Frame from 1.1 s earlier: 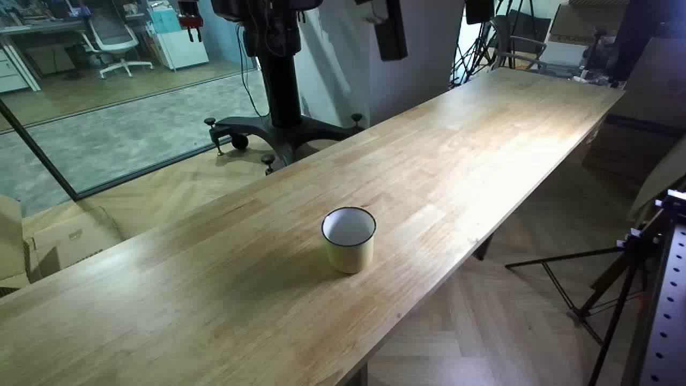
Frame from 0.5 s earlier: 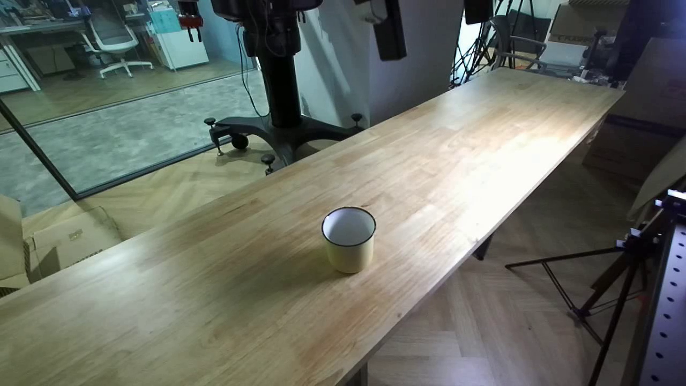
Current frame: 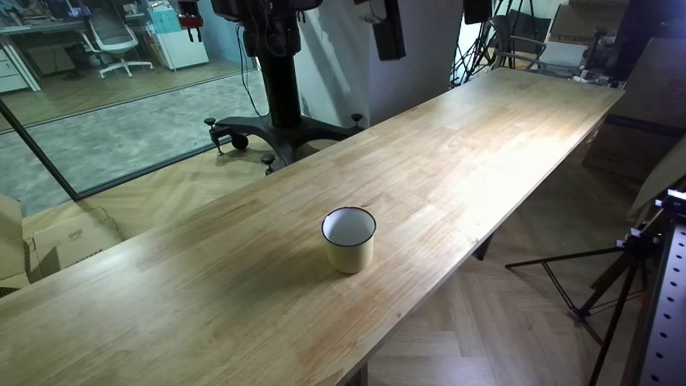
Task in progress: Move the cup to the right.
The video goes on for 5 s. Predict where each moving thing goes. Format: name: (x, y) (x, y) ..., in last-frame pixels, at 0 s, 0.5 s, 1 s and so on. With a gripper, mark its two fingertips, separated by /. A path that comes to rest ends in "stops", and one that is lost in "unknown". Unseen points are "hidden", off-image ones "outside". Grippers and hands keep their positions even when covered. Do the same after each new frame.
gripper: (472, 20)/(392, 54) (437, 17)/(373, 41) (395, 99)/(343, 109) (380, 158)/(332, 175) (383, 156)/(337, 174) (384, 177)/(342, 194) (387, 202)/(347, 218) (397, 213)/(358, 229) (391, 224)/(366, 234) (373, 230)/(368, 232) (371, 233)/(367, 235)

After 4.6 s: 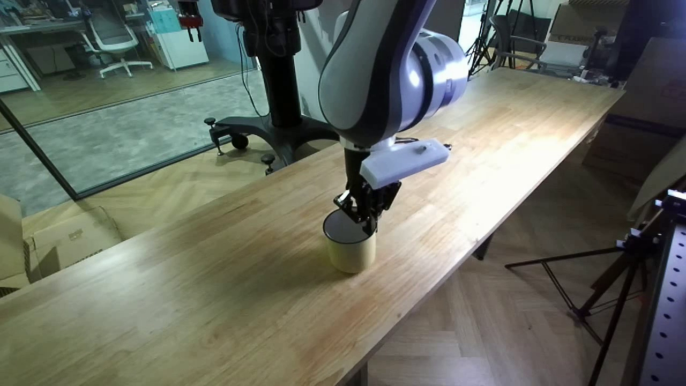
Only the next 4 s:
yellow enamel cup: (350, 240) (354, 229) (357, 218) (369, 195) (379, 178) stops
gripper: (371, 230)/(367, 232) (371, 233)/(367, 235) (372, 223)/(368, 225) (391, 188)/(387, 189) (401, 174)/(397, 174) (403, 176)/(399, 176) (400, 174)/(396, 174) (402, 173)/(389, 172) (403, 161)/(372, 158)

